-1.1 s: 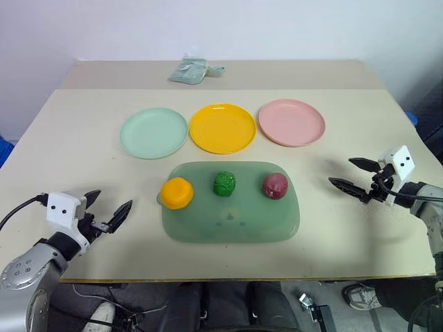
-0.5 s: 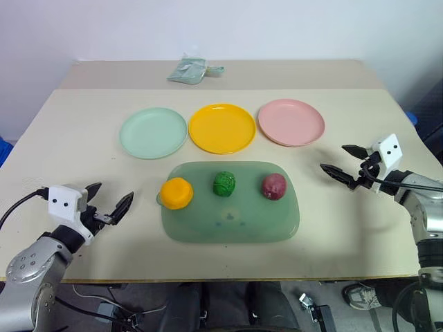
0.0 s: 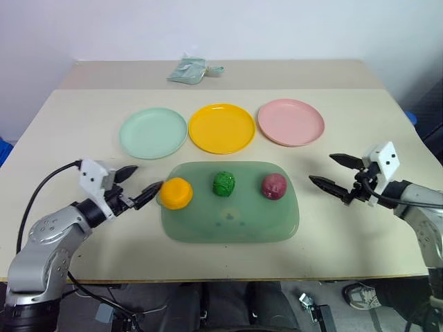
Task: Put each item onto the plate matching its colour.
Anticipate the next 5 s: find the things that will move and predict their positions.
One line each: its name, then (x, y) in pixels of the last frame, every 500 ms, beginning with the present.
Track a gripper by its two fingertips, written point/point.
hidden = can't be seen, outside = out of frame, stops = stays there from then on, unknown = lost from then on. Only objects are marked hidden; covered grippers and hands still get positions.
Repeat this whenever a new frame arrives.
round yellow-orange fruit: (176, 193) (178, 192) (189, 177) (207, 156) (226, 134) (227, 130) (227, 130) (226, 130) (222, 130) (217, 130) (217, 130)
round green vegetable: (224, 184) (224, 184) (226, 184) (229, 183) (233, 183) (220, 174) (161, 129) (166, 138) (168, 143) (163, 145) (163, 145)
round reddish-purple fruit: (275, 186) (275, 186) (277, 187) (280, 187) (283, 188) (282, 188) (282, 188) (281, 188) (281, 176) (289, 129) (298, 122)
left gripper: (138, 166)/(163, 181) (170, 179)/(187, 202) (184, 176)/(200, 199) (204, 172)/(217, 198) (224, 168)/(233, 197) (219, 164)/(227, 183) (151, 121)/(171, 128) (158, 135)/(179, 142) (202, 179)/(217, 210) (204, 172)/(224, 199) (194, 168)/(218, 190)
right gripper: (329, 155)/(309, 176) (304, 178)/(289, 208) (304, 179)/(287, 207) (304, 177)/(287, 205) (305, 175)/(287, 203) (302, 173)/(285, 202) (300, 169)/(282, 198) (293, 165)/(274, 191) (286, 164)/(271, 186) (295, 126)/(278, 134) (302, 114)/(282, 118)

